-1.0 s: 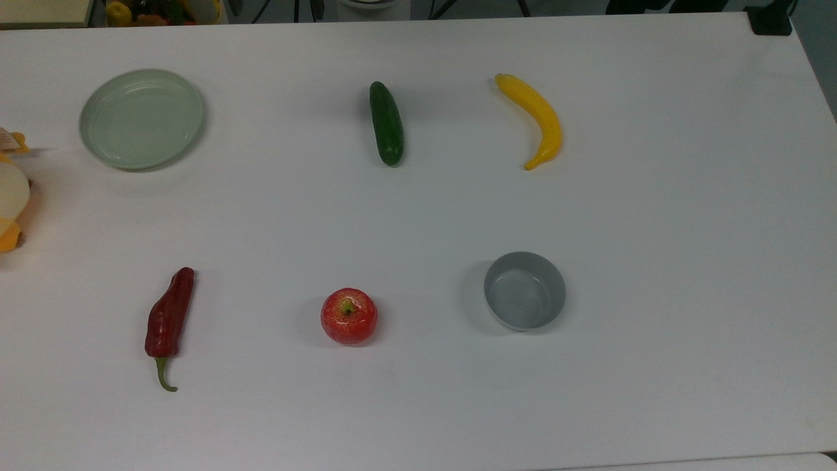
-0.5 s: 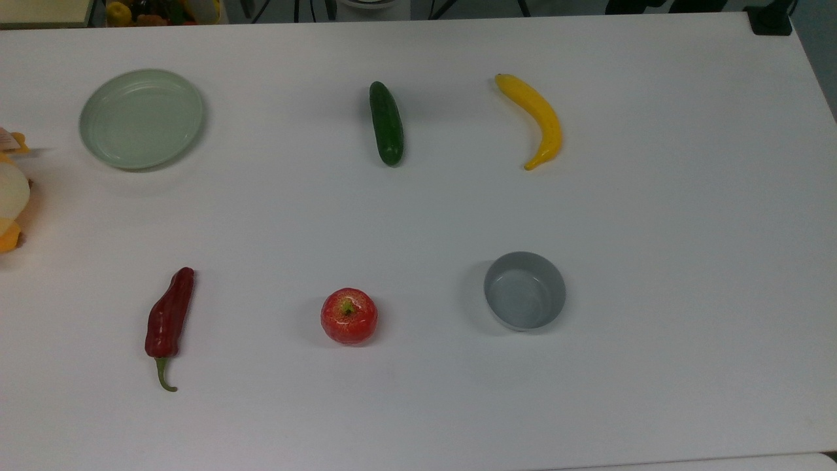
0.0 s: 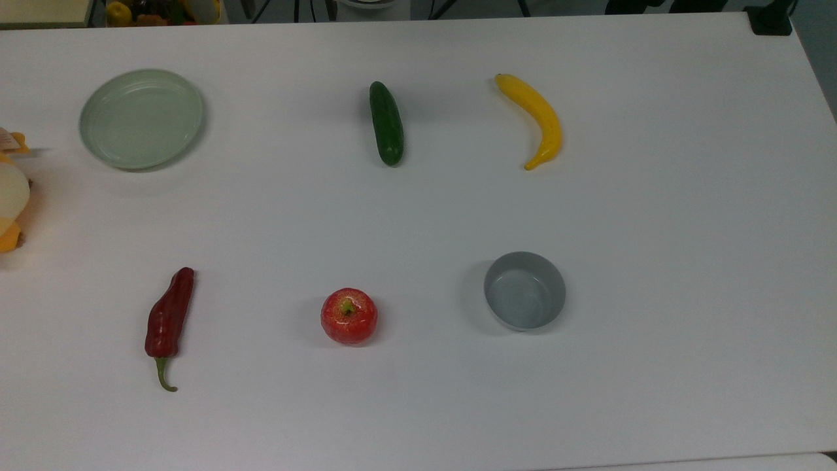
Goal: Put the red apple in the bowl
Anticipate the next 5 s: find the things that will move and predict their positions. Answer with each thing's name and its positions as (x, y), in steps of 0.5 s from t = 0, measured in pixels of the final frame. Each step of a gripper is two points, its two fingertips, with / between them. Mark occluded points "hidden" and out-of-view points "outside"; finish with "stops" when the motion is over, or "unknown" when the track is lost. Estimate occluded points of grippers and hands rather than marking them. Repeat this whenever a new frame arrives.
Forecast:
red apple: (349, 317) (349, 317) (349, 317) (349, 317) (349, 317) (349, 317) (349, 317) (348, 317) (342, 319) (328, 313) (332, 276)
gripper: (256, 14)/(330, 16) (277, 40)/(349, 40) (278, 131)/(354, 129) (309, 234)/(383, 232) (324, 286)/(393, 284) (321, 307)/(387, 304) (320, 313)/(385, 310) (316, 318)/(379, 315) (314, 321)/(365, 323) (305, 320)/(356, 322) (292, 281)/(352, 286)

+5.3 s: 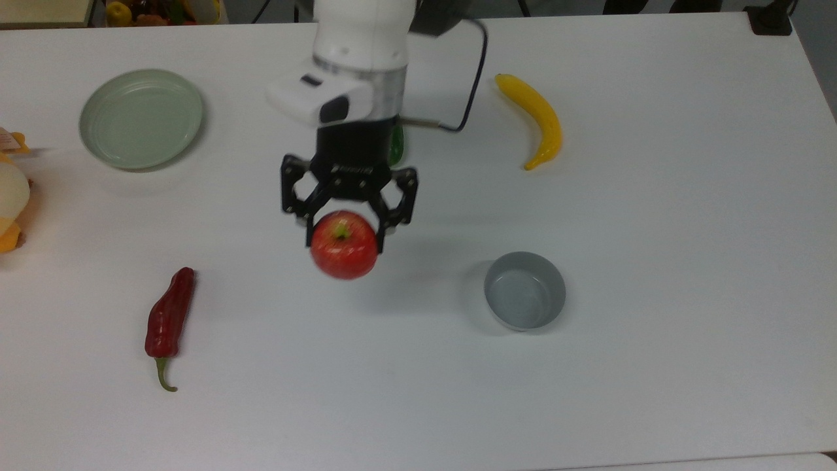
red apple: (344, 245) (417, 187) (481, 224) (516, 259) (533, 278) (533, 284) stops
gripper: (312, 240)/(374, 247) (386, 187)/(446, 190) (448, 222)/(503, 219) (490, 265)/(542, 259) (512, 287)/(560, 278) (511, 289)/(558, 281) (504, 289)/(565, 279) (448, 246)/(521, 248) (372, 50)/(450, 65) outside (344, 9)/(416, 4)

